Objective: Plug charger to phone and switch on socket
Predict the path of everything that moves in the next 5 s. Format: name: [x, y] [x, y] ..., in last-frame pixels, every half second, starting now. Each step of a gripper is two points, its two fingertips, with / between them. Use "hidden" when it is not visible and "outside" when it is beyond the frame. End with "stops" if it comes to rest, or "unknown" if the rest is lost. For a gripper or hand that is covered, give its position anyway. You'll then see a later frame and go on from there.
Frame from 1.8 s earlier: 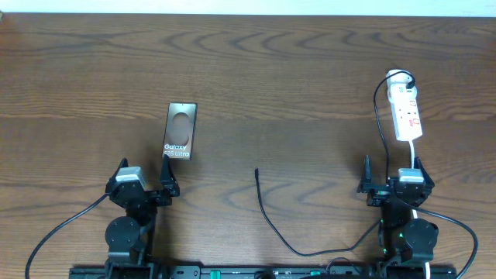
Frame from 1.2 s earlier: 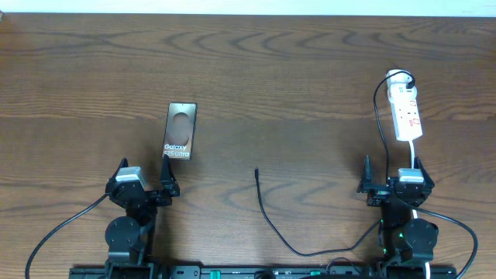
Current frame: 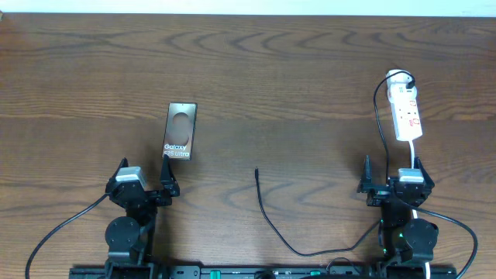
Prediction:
robot's left gripper: [128, 161]/[166, 159] [128, 161]/[166, 159] [128, 161]/[166, 159] [128, 161]/[166, 159] [127, 149]/[167, 148] [124, 85]/[166, 85] [155, 80]/[185, 80] [144, 86]/[184, 86] [149, 112]/[185, 112] [152, 116]/[188, 117] [154, 121]/[189, 123]

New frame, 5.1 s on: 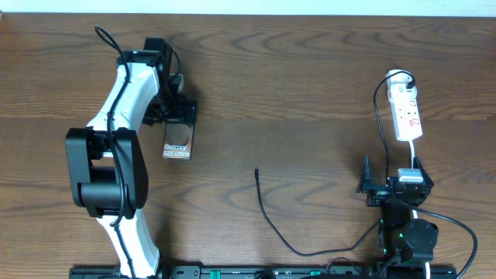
robot's left gripper: [156, 123]/[191, 125] [159, 126]/[194, 129] [160, 128]/[194, 130] [161, 132]/[195, 135] stops

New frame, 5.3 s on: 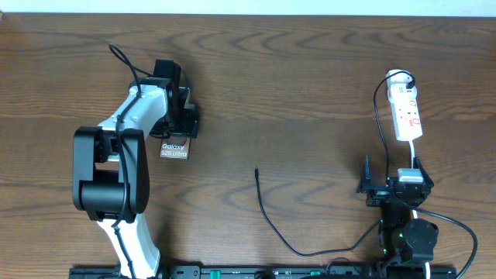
Galaxy S25 Ultra phone: [177, 131] [177, 131] [177, 131] [177, 131] [177, 131] [177, 131] [177, 131] [177, 131] [177, 128] [181, 110] [194, 91]
robot's left gripper: [165, 132]/[193, 135] [166, 132]/[192, 135] [167, 132]/[191, 135] [167, 132]/[191, 135] [167, 132]/[191, 135] [167, 132]/[191, 135] [167, 132]/[191, 135] [167, 132]/[191, 135] [168, 131]/[191, 134] [168, 108]/[193, 108] [196, 103]/[212, 88]

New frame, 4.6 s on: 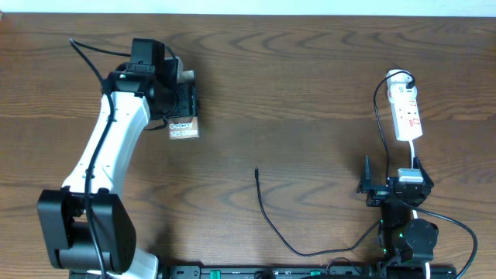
Galaxy S25 Ultra phone: [182, 105] [197, 88] [202, 86] [205, 87] [202, 88] [191, 91] [185, 96] [181, 104] [177, 112] [183, 114] [198, 117]
robot's left gripper: [173, 107]/[198, 105] [196, 96]/[208, 78] [204, 97]/[204, 67] [207, 98]/[206, 67] [208, 98]/[207, 66] [197, 99]/[197, 69] [181, 108]/[183, 79] [169, 120]/[171, 92] [175, 125]/[179, 98] [183, 125]/[188, 98] [201, 129]/[208, 102]
robot's right gripper: [367, 158]/[412, 159] [367, 158]/[412, 159] [367, 158]/[412, 159] [367, 158]/[412, 159] [367, 158]/[412, 159] [366, 154]/[406, 157] [370, 132]/[399, 139] [307, 75]/[316, 88] [238, 99]/[246, 109] [211, 113]/[223, 120] [207, 119]/[219, 123]

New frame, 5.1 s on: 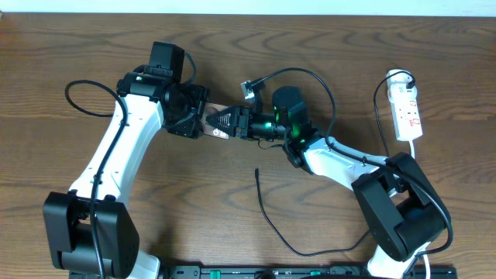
Galaxy S25 Ultra phone: [201, 118] [206, 119] [211, 119] [212, 120] [213, 120] [214, 120] [238, 93] [240, 73] [232, 64] stops
robot's left gripper: [201, 129]/[208, 102] [206, 129]/[214, 102] [209, 128]/[217, 102] [209, 128]/[217, 102] [209, 129]/[216, 102] [208, 131]/[218, 98] [195, 110]/[208, 78] [179, 65]/[194, 39] [195, 58]/[202, 30] [214, 54]/[222, 29] [222, 56]/[231, 30]
robot's right gripper: [208, 119]/[219, 124] [212, 121]/[218, 123] [214, 123]/[218, 124] [215, 122]/[217, 123] [216, 123]/[216, 123] [217, 123]/[217, 123] [248, 99]/[248, 99] [245, 78]/[245, 79] [239, 67]/[239, 68] [232, 71]/[232, 71] [228, 72]/[228, 72]

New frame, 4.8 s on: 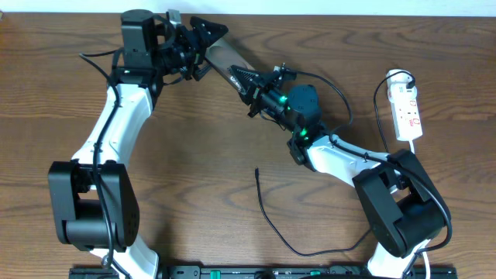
Galaxy S25 Ultra phone: [231, 67] [230, 66] [229, 66] [229, 65] [229, 63] [229, 62] [226, 61] [213, 59] [155, 59] [147, 65] [146, 66]
robot's left gripper: [219, 55]/[229, 30] [222, 54]/[229, 31] [222, 54]/[229, 31] [224, 48]/[227, 38] [224, 48]/[226, 42] [225, 47]/[225, 46] [225, 47]/[225, 45] [210, 44]/[210, 42] [149, 43]/[149, 42] [148, 48]/[147, 47] [148, 48]/[148, 48]
robot's right gripper: [231, 70]/[231, 70] [228, 71]/[228, 72] [229, 70]/[229, 71] [229, 69]/[229, 70] [229, 69]/[229, 69] [229, 68]/[229, 68] [231, 62]/[226, 75] [234, 53]/[223, 84] [229, 59]/[228, 82] [225, 76]/[248, 93] [229, 125]/[264, 131]

